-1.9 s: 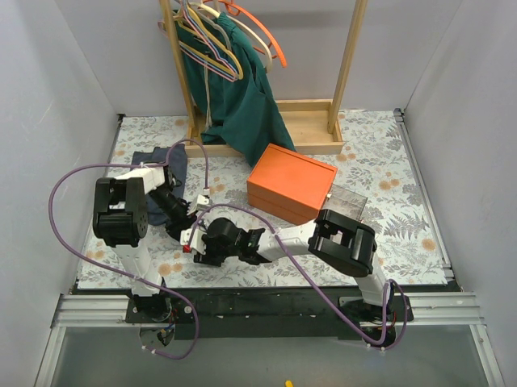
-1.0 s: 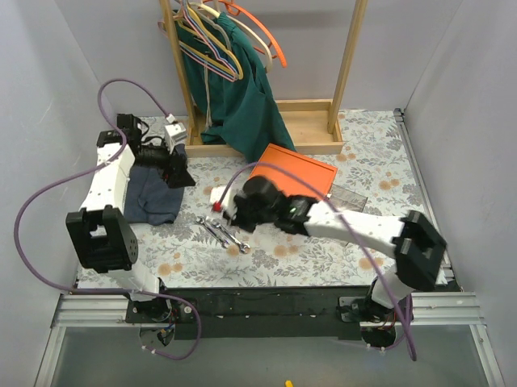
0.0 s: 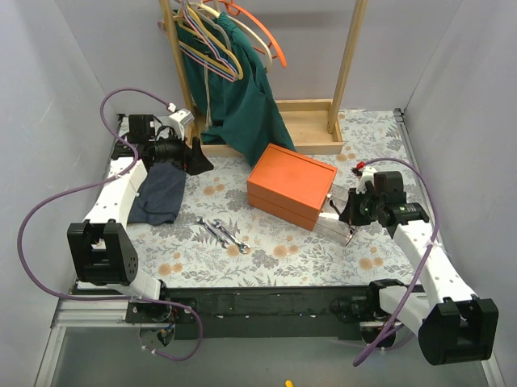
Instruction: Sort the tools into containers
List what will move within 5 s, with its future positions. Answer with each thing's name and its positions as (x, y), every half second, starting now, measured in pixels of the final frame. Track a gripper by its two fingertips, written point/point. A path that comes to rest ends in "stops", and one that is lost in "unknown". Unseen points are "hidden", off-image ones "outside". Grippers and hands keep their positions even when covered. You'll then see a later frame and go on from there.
silver wrench B: (212, 231) (212, 231) (212, 231) (212, 231) (212, 231) (213, 232) (215, 238) (215, 255) (216, 258) hidden (229, 254)
robot's left gripper: (199, 157)/(214, 166) (200, 176)/(214, 187) (196, 208)/(198, 219) (192, 211)/(191, 219) (200, 212)/(199, 219) (199, 218)/(199, 220) (199, 229)/(199, 230) (198, 246)/(198, 247) (199, 249)/(199, 250) (200, 250)/(200, 251) (207, 198)/(211, 210)
robot's right gripper: (341, 217)/(341, 217) (330, 213)/(340, 212) (337, 202)/(351, 193) (315, 210)/(323, 198) (316, 205)/(324, 195) (295, 209)/(300, 197) (244, 250)/(245, 235) (229, 259)/(229, 244) (224, 274)/(222, 256) (219, 263)/(220, 256) (229, 256)/(229, 256)

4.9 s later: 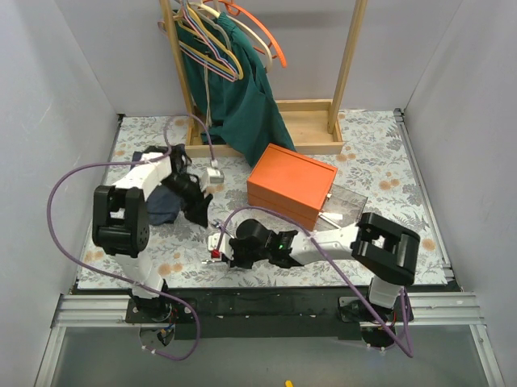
silver wrench B: (221, 260) (298, 209) (345, 190) (343, 209) (338, 216) (336, 218) stops
silver wrench C: (230, 236) (230, 236) (230, 236) (230, 236) (230, 236) (230, 236) (230, 236) (235, 240) (235, 240) (238, 243) (240, 248)
robot's left gripper: (205, 217)/(208, 226) (205, 154)/(219, 172) (208, 143)/(224, 154) (207, 142)/(223, 153) (208, 163)/(222, 176) (208, 199)/(208, 210) (213, 209)/(211, 218) (219, 217)/(217, 224) (220, 219)/(217, 227) (223, 224)/(222, 229) (224, 230)/(223, 232)
robot's right gripper: (227, 259)/(227, 259) (300, 158)/(300, 158) (348, 203)/(348, 203) (345, 213)/(345, 213) (335, 210)/(346, 206) (342, 202)/(358, 191) (335, 203)/(347, 190) (337, 202)/(348, 190) (305, 206)/(312, 191) (289, 214)/(294, 199) (260, 258)/(261, 238)

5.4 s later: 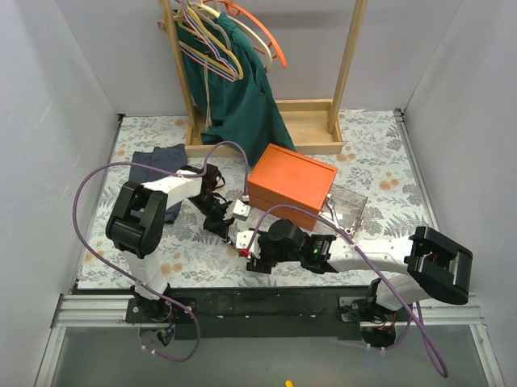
silver wrench C: (242, 252) (241, 268) (242, 272) (243, 269) (240, 261) (235, 248) (289, 198) (370, 171) (355, 203) (343, 212) (338, 214)
robot's left gripper: (226, 238)/(225, 239) (223, 257)/(223, 258) (224, 256)/(224, 257) (225, 255)/(225, 256) (224, 251)/(226, 256) (228, 168)/(239, 188) (217, 149)/(236, 164) (210, 153)/(231, 165) (206, 157)/(228, 169) (211, 163)/(232, 174) (233, 159)/(234, 160)
robot's right gripper: (247, 264)/(248, 243) (243, 268)/(245, 248) (238, 277)/(240, 256) (241, 276)/(244, 261) (241, 264)/(241, 264) (241, 247)/(241, 247) (309, 163)/(309, 163) (373, 174)/(373, 174) (354, 202)/(354, 202) (341, 200)/(351, 202) (370, 202)/(370, 202)

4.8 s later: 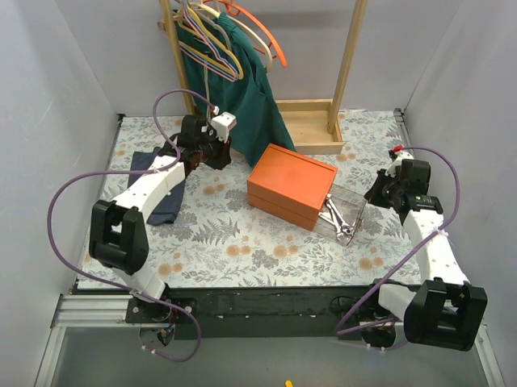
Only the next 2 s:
silver wrench A: (335, 224) (335, 224) (315, 215) hidden hidden
silver wrench B: (334, 219) (334, 219) (319, 211) hidden hidden
silver wrench C: (338, 214) (338, 214) (320, 207) hidden hidden
clear plastic drawer: (339, 214) (339, 214) (319, 205) (304, 199) (303, 198)
robot's left gripper: (228, 159)/(231, 160) (235, 163)/(236, 163) (243, 171)/(243, 172) (245, 172)/(246, 173) (221, 144)/(242, 154)
robot's right gripper: (366, 195)/(366, 195) (367, 210)/(367, 210) (341, 204)/(341, 204) (323, 193)/(323, 193) (333, 189)/(354, 192)

